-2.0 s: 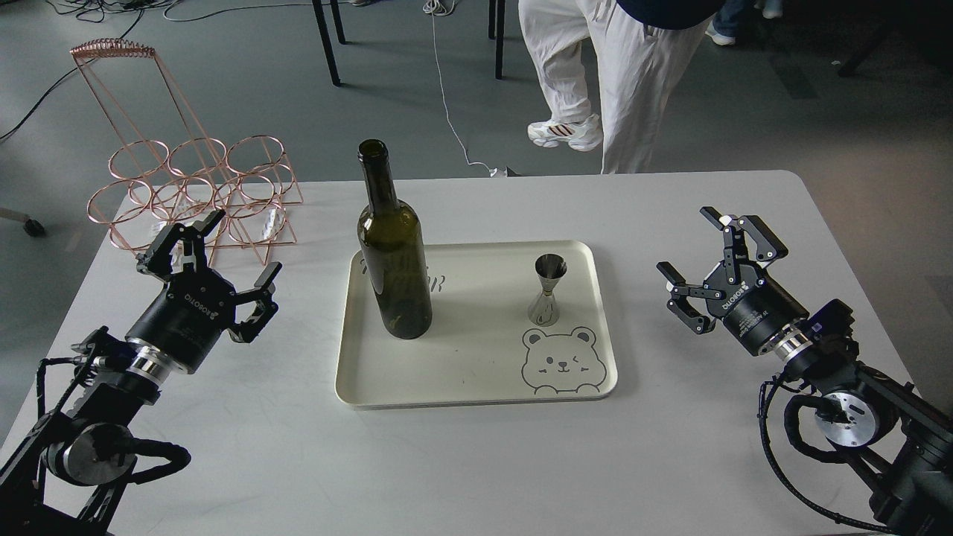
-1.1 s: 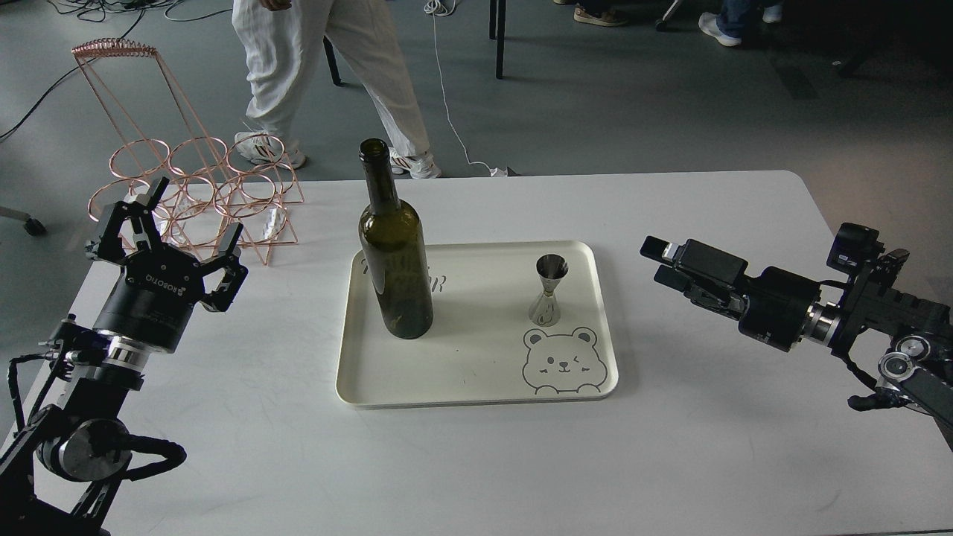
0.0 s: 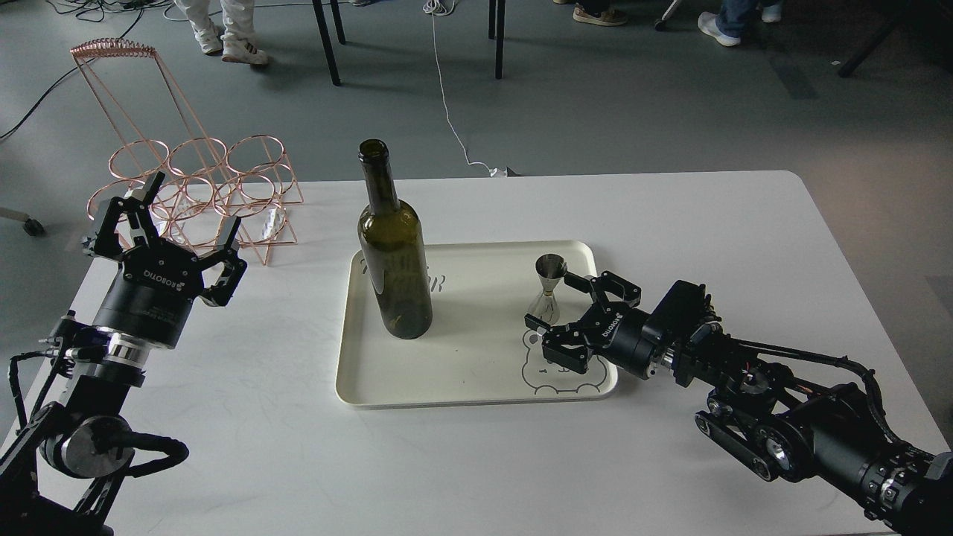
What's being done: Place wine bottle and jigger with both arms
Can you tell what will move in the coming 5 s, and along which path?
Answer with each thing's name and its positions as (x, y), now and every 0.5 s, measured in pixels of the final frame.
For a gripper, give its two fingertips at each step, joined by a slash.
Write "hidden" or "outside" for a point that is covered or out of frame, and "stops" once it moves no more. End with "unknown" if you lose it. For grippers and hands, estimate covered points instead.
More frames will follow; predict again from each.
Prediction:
steel jigger: (548, 289) (548, 289) (542, 290) (612, 269) (705, 256) (699, 274) stops
robot's left gripper: (164, 178)/(236, 218) (164, 172)/(237, 212) (164, 172)/(237, 212) (163, 170)/(236, 210) (174, 177)/(245, 217) (186, 176)/(254, 218) (186, 171)/(255, 213) (186, 169)/(255, 212) (185, 166)/(254, 208) (179, 155)/(248, 200) (224, 137)/(271, 182)
robot's right gripper: (527, 319)/(560, 283) (525, 304)/(543, 285) (530, 289)/(534, 284) (600, 229)/(605, 225) (693, 254)/(699, 252) (685, 277)/(692, 274) (675, 282)/(714, 265) (713, 302)/(759, 279) (718, 274)/(759, 262) (720, 26)/(702, 83) (672, 92)/(621, 150)

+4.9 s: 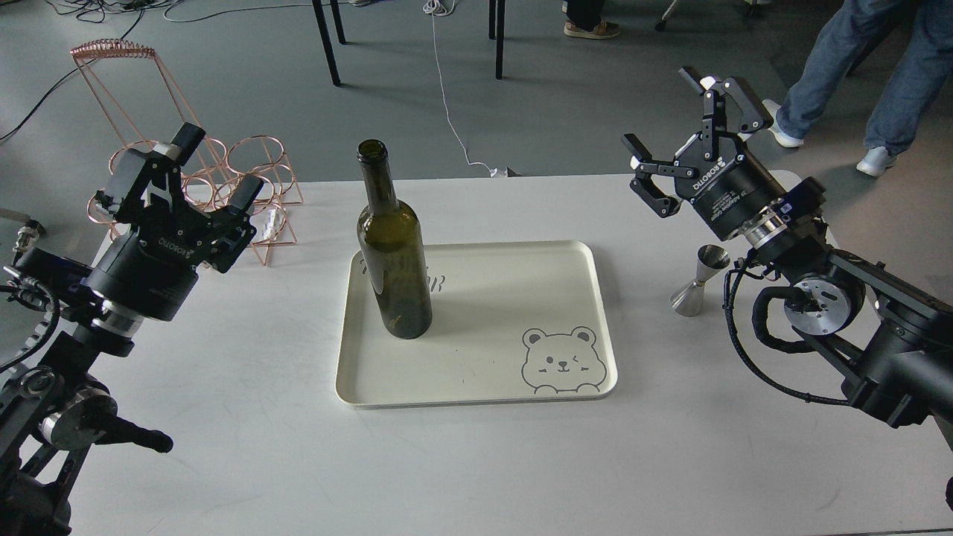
dark green wine bottle: (393, 252) (393, 252) (393, 252) (393, 252) (393, 252) (393, 252) (393, 252) (397, 178) (318, 119) (232, 77) (219, 90)
robot's left gripper: (205, 132)/(261, 180) (302, 200)/(270, 189) (364, 222)/(321, 173) (385, 213)/(343, 171) (406, 205)/(366, 167) (418, 196)/(385, 165) (412, 172)/(406, 167) (426, 112)/(421, 107) outside outside outside
robot's right gripper: (681, 76)/(628, 136) (656, 117)/(610, 174) (657, 122)/(612, 180) (660, 123)/(614, 180) (652, 131)/(608, 188) (650, 135)/(608, 192) (651, 135)/(608, 192) (651, 135)/(608, 191) (653, 135)/(610, 192) (650, 145)/(609, 201) (651, 151)/(610, 207)

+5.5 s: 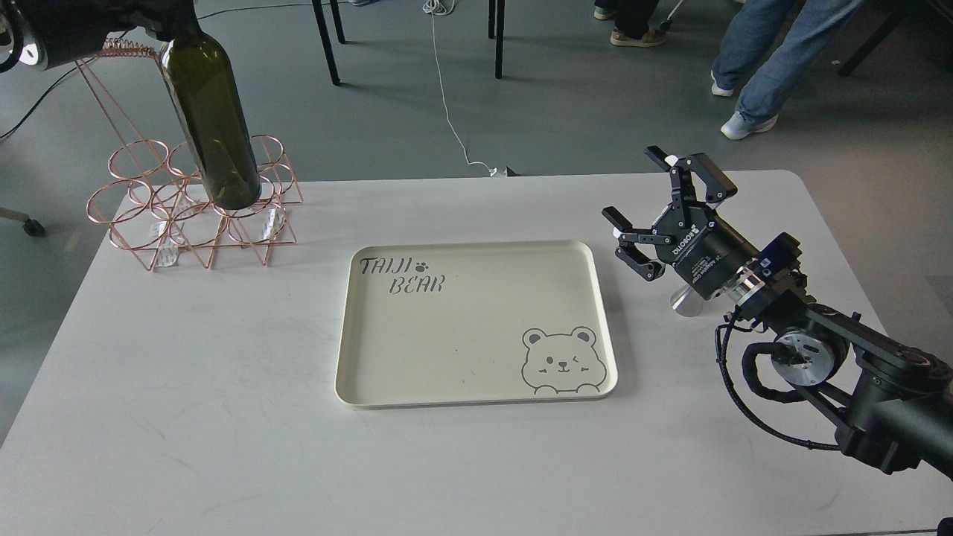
dark green wine bottle: (205, 103) (211, 107) (218, 110) (222, 119) (225, 138) (230, 156) (232, 167) stops
robot's left gripper: outside outside outside (219, 3)/outside (219, 32)/(209, 28) (223, 57)/(209, 52) (230, 81)/(203, 72) (230, 62)/(177, 49) outside outside (304, 130)/(352, 183)
robot's right gripper: (650, 151)/(609, 207) (650, 150)/(609, 206) (651, 150)/(610, 205) (655, 147)/(613, 203) (653, 147)/(612, 203) (651, 157)/(611, 213) (651, 157)/(611, 212) (651, 157)/(611, 212) (668, 127)/(620, 182) (672, 120)/(622, 174) (654, 146)/(606, 198)

